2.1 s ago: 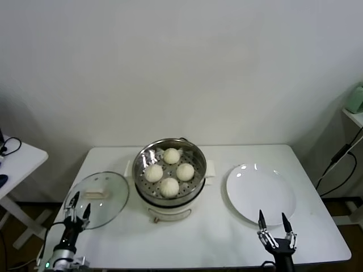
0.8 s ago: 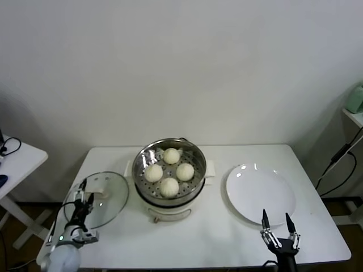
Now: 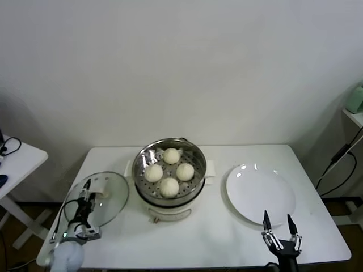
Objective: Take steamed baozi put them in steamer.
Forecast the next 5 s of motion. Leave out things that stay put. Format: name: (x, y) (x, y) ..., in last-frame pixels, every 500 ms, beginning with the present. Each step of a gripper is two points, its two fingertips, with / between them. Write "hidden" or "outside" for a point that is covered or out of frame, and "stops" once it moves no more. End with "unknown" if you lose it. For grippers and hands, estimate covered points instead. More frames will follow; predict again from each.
glass steamer lid: (96, 200) (95, 200) (90, 195) (83, 183) (84, 170) (103, 164) (127, 163) (145, 164) (162, 165) (172, 166) (170, 167)
robot's left gripper: (88, 180)/(93, 190) (91, 185)/(92, 187) (85, 182)/(86, 183) (74, 169)/(75, 170) (73, 152)/(74, 153) (94, 144)/(95, 146) (124, 145)/(125, 146) (151, 142)/(152, 144) (166, 144)/(167, 145) (169, 146)/(169, 147) (167, 147)/(167, 149)
robot's right gripper: (291, 217)/(269, 212) (291, 217)/(268, 212) (290, 219)/(267, 215) (289, 221)/(266, 217) (288, 222)/(264, 218) (286, 224)/(262, 220) (285, 225)/(261, 222) (286, 226)/(262, 223) stops

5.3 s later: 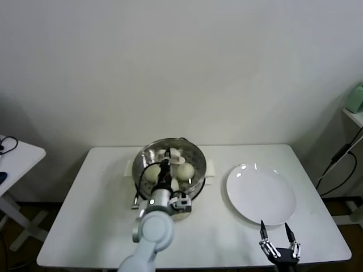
robot's left gripper: (167, 149)/(168, 150) (167, 148)/(167, 150) (167, 149)/(168, 151) (166, 150)/(167, 152) (164, 145)/(166, 156) (161, 145)/(165, 161) (148, 148)/(156, 165) (122, 163)/(144, 176) (96, 183)/(121, 185) (89, 200)/(113, 197) (86, 205)/(110, 203)
robot's right gripper: (288, 225)/(265, 221) (288, 225)/(265, 221) (289, 224)/(265, 221) (290, 224)/(266, 220) (290, 224)/(266, 221) (289, 225)/(265, 221) (288, 226)/(264, 223) (286, 229)/(262, 225) (284, 230)/(260, 227) (282, 232)/(258, 229) (282, 232)/(257, 230)

